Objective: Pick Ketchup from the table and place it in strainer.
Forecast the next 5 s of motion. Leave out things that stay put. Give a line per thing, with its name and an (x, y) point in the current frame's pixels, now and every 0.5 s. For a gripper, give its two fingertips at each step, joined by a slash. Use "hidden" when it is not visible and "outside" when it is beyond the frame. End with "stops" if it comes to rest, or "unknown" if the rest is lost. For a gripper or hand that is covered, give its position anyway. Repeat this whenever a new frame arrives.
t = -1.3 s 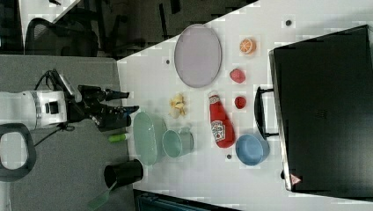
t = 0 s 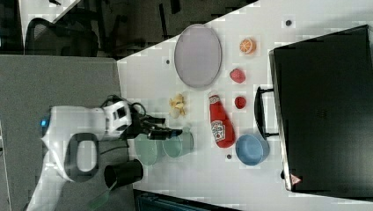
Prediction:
red ketchup bottle: (221, 122) (221, 122) (221, 122) (220, 121) (218, 121) (209, 126) (176, 125) (131, 123) (136, 133) (141, 144) (146, 146)
black robot gripper: (165, 121)/(182, 132) (187, 122)/(197, 125) (202, 123)/(209, 122) (213, 123)/(218, 122) (220, 123)/(225, 123) (210, 126)/(215, 127) (177, 127)/(182, 128) (131, 128)/(137, 126) (136, 138)/(141, 137) (141, 148)/(146, 148) (130, 145)/(137, 149)

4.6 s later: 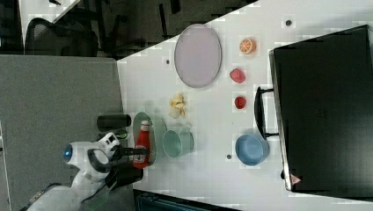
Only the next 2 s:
red ketchup bottle: (142, 147) (147, 146) (150, 145) stops
black robot gripper: (143, 151)/(147, 152) (125, 143)/(134, 149) (113, 135)/(125, 145) (118, 122)/(131, 140) (121, 116)/(134, 137)

